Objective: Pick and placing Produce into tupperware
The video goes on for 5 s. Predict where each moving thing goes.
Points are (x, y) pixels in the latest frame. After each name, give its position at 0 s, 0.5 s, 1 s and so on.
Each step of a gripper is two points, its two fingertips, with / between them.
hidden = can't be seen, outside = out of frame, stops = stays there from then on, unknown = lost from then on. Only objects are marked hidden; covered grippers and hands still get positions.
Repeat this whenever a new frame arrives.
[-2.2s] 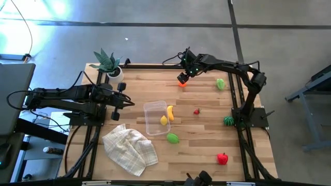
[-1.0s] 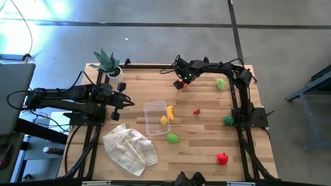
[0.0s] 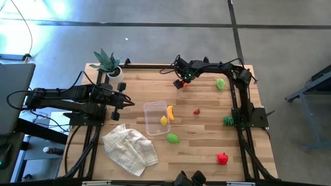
orange toy fruit: (183, 83) (183, 83) (183, 83) (183, 83) (182, 83) (178, 79) (168, 85) (163, 98) (159, 111) stops
robot's right gripper: (178, 86)/(185, 81) (178, 86)/(185, 82) (179, 86)/(184, 83) (178, 86)/(184, 82) (178, 86)/(183, 83) (175, 83)/(180, 80) (166, 89)/(168, 83) (159, 108)/(159, 100) (160, 116)/(160, 109) (159, 120)/(158, 113) (161, 117)/(160, 110)

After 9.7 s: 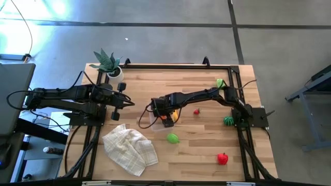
robot's right gripper: (163, 121)/(162, 112) (162, 118)/(161, 108) (163, 118)/(162, 108) (159, 112)/(158, 102) (168, 113)/(168, 103) (169, 118)/(169, 108) (168, 118)/(168, 108) (168, 112)/(169, 101) (177, 89)/(181, 81) (202, 83)/(209, 77) (214, 83)/(223, 81)

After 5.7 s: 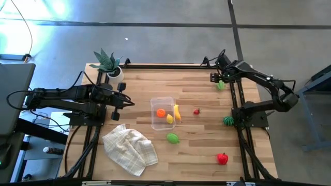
light green starfruit: (220, 84) (220, 84) (220, 84) (220, 84) (221, 84) (221, 84) (221, 84) (221, 85) (221, 85) (217, 80) (212, 73)
robot's right gripper: (217, 81)/(225, 81) (218, 87)/(227, 88) (217, 83)/(226, 86) (216, 85)/(225, 87) (217, 83)/(226, 85) (217, 83)/(226, 86) (218, 84)/(225, 86) (218, 84)/(225, 86) (218, 85)/(224, 86) (217, 83)/(223, 85) (207, 77)/(213, 77)

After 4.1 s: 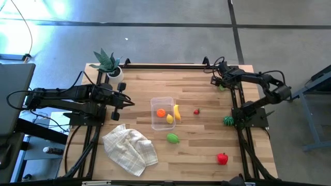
light green starfruit: (221, 85) (216, 78) (210, 72) (191, 83) (171, 94) (163, 101) (162, 105) (162, 107) (161, 110) (161, 107) (163, 107)
robot's right gripper: (218, 85)/(224, 86) (216, 83)/(222, 84) (203, 73)/(209, 73) (188, 66)/(193, 63) (162, 95)/(165, 89) (162, 109)/(164, 103) (161, 109)/(163, 103) (161, 111)/(163, 105) (160, 116)/(161, 110) (160, 109)/(162, 103) (161, 110)/(163, 105)

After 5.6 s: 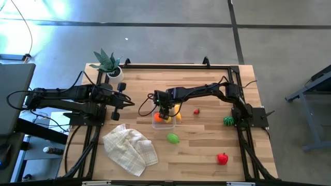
robot's right gripper: (161, 112)/(163, 104) (161, 112)/(163, 105) (161, 113)/(163, 105) (160, 110)/(162, 103) (176, 107)/(179, 99) (184, 106)/(187, 98) (195, 113)/(197, 105) (197, 115)/(199, 107) (194, 113)/(196, 105) stops

